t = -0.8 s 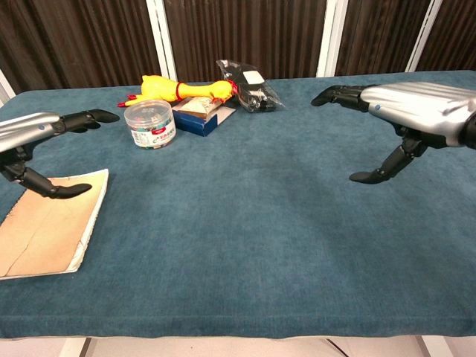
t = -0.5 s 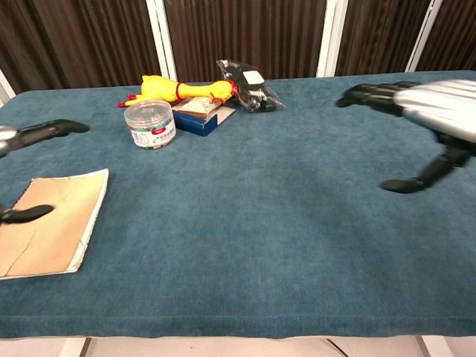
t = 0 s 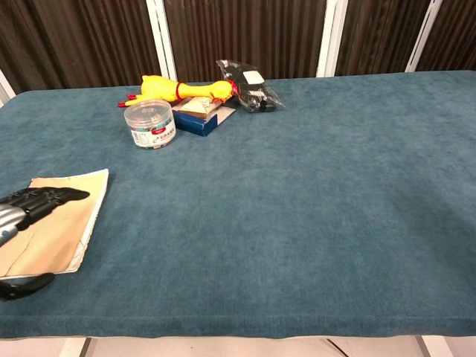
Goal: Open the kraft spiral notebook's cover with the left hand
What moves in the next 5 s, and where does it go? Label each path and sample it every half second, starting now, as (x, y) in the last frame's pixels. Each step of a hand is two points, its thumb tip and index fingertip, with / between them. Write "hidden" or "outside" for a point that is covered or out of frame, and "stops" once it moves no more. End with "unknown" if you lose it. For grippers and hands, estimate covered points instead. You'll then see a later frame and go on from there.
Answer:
kraft spiral notebook: (49, 224) (49, 224) (46, 220) (42, 217) (40, 210) (39, 190) (34, 179) (21, 178) stops
left robot hand: (54, 275)/(89, 194) (81, 269)/(107, 192) (71, 265)/(95, 191) (42, 261)/(67, 190) (23, 223)/(31, 190) outside outside outside outside outside outside

